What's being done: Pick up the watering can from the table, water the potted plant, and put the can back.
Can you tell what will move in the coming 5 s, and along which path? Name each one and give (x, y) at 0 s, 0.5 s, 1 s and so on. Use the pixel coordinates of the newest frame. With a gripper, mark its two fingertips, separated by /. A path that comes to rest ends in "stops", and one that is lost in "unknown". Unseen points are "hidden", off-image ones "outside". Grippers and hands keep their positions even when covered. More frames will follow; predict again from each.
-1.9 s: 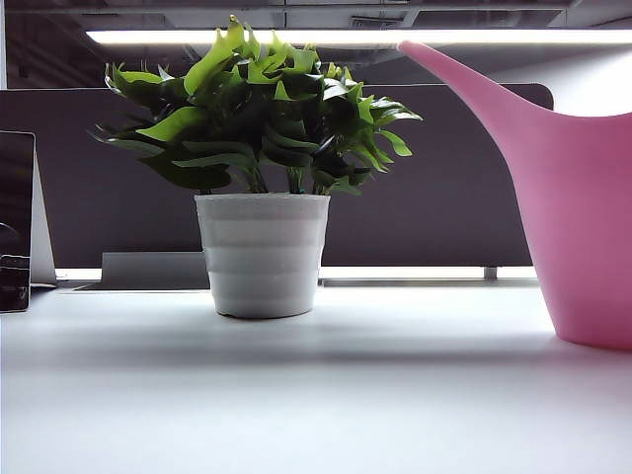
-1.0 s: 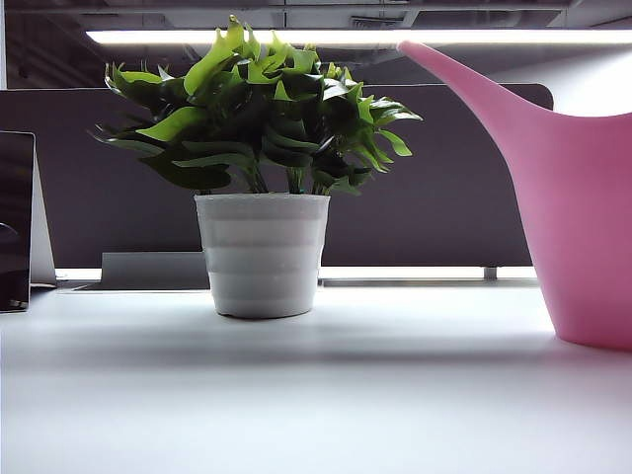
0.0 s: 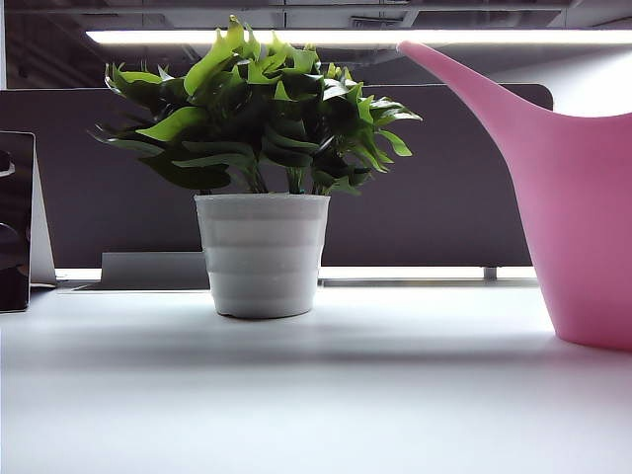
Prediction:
pink watering can: (581, 201) (581, 201) (581, 201) (581, 201) (581, 199) (578, 187) (574, 102) (583, 40) (574, 23) (559, 14) (559, 11)
robot's left gripper: (16, 168)/(16, 168) (16, 168)/(16, 168) (16, 168)/(16, 168) (16, 168)/(16, 168) (16, 168)/(16, 168) (16, 168)/(16, 168) (16, 168)/(16, 168) (11, 169)/(11, 169) outside outside outside

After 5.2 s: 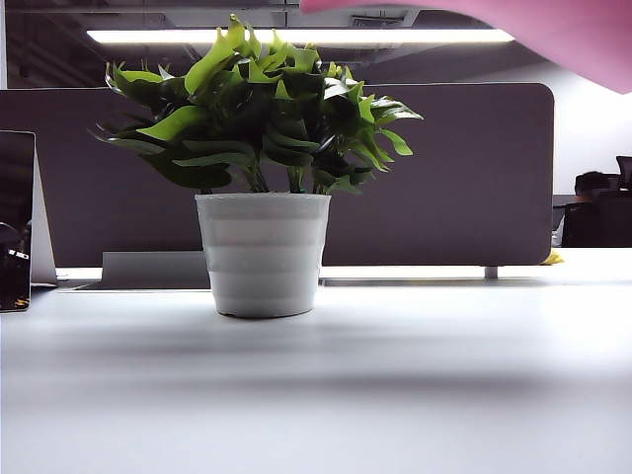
pink watering can: (559, 10) (556, 9) (541, 12) (546, 11) (560, 4) (553, 8) (549, 9) (544, 7) (539, 3) (539, 3) (583, 7)

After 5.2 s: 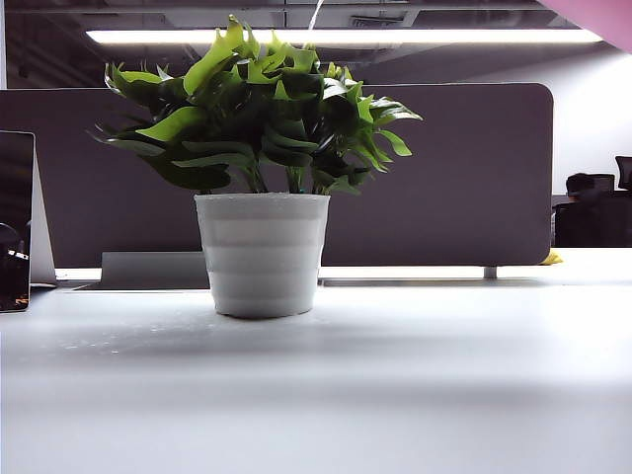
pink watering can: (599, 8) (575, 31) (581, 60) (582, 103) (583, 146) (583, 186) (582, 199) stops

